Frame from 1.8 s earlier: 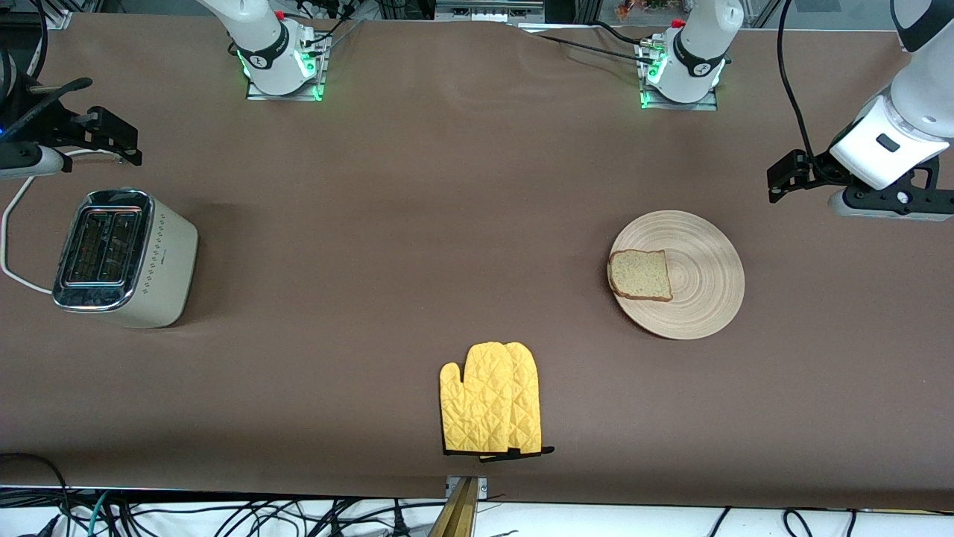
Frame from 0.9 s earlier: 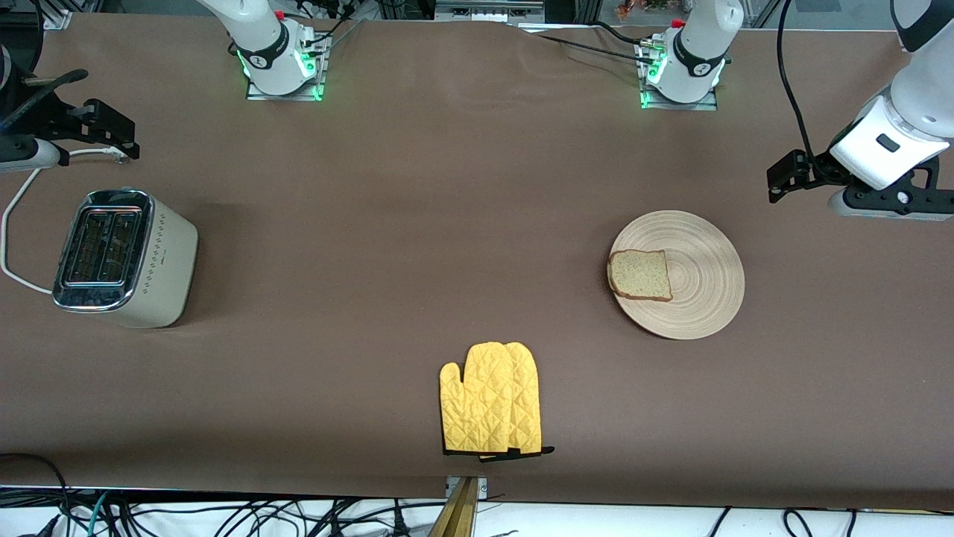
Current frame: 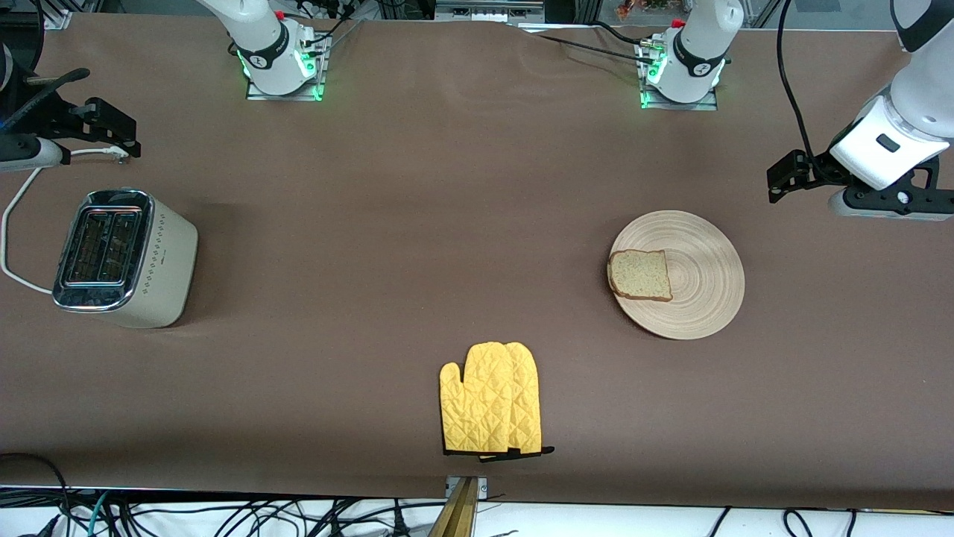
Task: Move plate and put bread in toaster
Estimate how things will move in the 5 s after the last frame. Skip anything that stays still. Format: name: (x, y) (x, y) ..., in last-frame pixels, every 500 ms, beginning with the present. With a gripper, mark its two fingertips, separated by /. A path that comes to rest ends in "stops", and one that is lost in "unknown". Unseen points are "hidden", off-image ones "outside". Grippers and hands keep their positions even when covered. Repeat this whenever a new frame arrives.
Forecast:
robot's left gripper: (773, 197)/(834, 201) (773, 197)/(834, 201) (773, 197)/(834, 201) (773, 197)/(834, 201) (780, 204)/(834, 205) (815, 223)/(854, 228) (801, 248)/(816, 260) (752, 260)/(753, 271) (734, 263)/(735, 272) (721, 268)/(722, 269) (721, 267)/(721, 268)

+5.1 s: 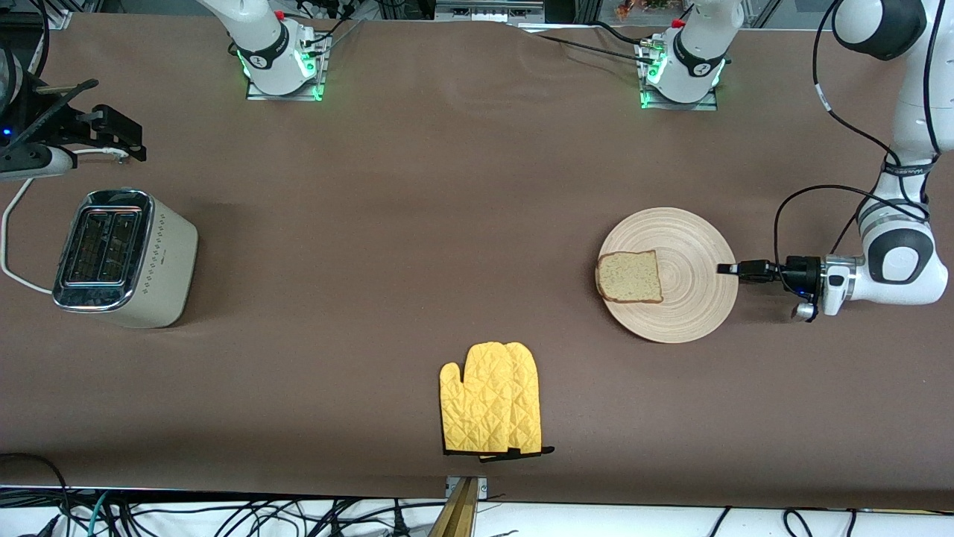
round wooden plate: (668, 274) (593, 266) (530, 260) (487, 259) stops
slice of bread: (629, 276) (555, 263) (493, 257) (451, 258) stops
robot's left gripper: (719, 268)/(719, 269) (658, 270)/(658, 271) (578, 261)/(578, 263) (537, 258)/(538, 260) (535, 257)/(543, 264) (570, 262)/(585, 280) (628, 258)/(657, 279) (689, 247)/(738, 263) (743, 186)/(804, 198) (771, 185)/(830, 191) (762, 185)/(819, 192)
robot's right gripper: (80, 164)/(143, 157) (80, 164)/(143, 157) (80, 164)/(143, 157) (81, 164)/(144, 157) (83, 164)/(146, 157) (87, 164)/(149, 157) (162, 191)/(213, 179) (288, 229)/(330, 215) (366, 253)/(402, 246) (395, 256)/(426, 254) (401, 254)/(422, 254)

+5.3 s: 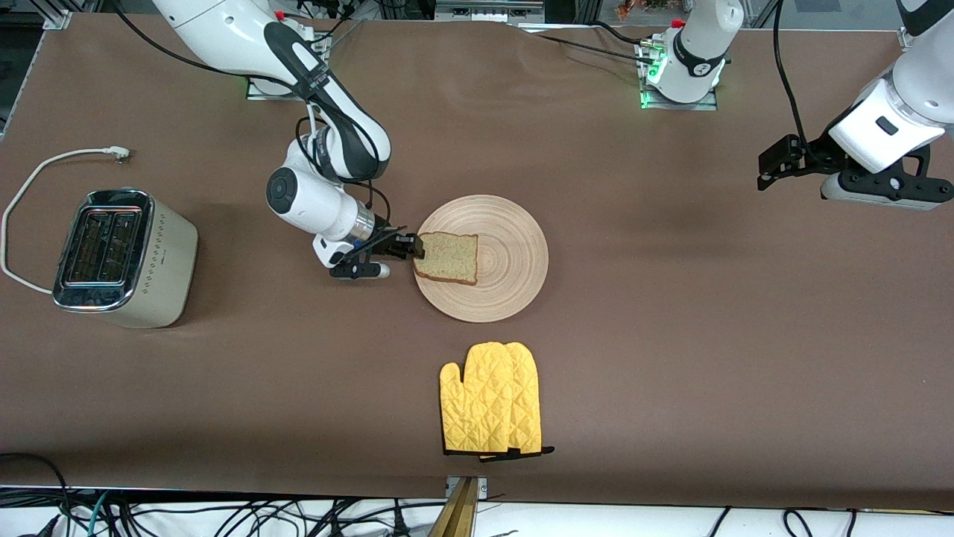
slice of bread: (446, 257) (445, 257) (443, 257) (397, 252) (290, 243) (170, 234) (71, 228) (61, 233) (69, 240) (75, 241) (85, 239)
robot's right gripper: (405, 254)/(422, 254) (416, 253)/(422, 253) (419, 254)/(421, 254) (395, 248)/(397, 248) (291, 229)/(292, 229) (128, 228)/(130, 228) (16, 216)/(19, 216) (17, 227)/(19, 227) (30, 235)/(32, 235) (36, 236)/(38, 236) (44, 232)/(46, 232)

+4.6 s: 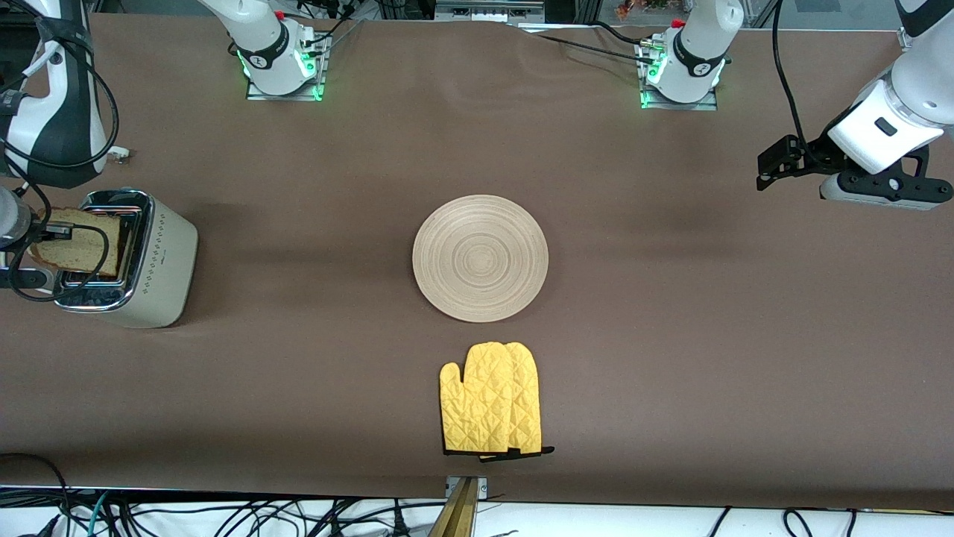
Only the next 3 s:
slice of bread: (76, 240) (87, 239) (92, 245) (104, 246) (114, 245) stops
robot's right gripper: (37, 235)/(40, 236) (48, 232)/(50, 232) (56, 241)/(58, 242) (56, 246)/(80, 248) (101, 247)/(161, 250) (116, 190)/(173, 188) (110, 184)/(166, 181)

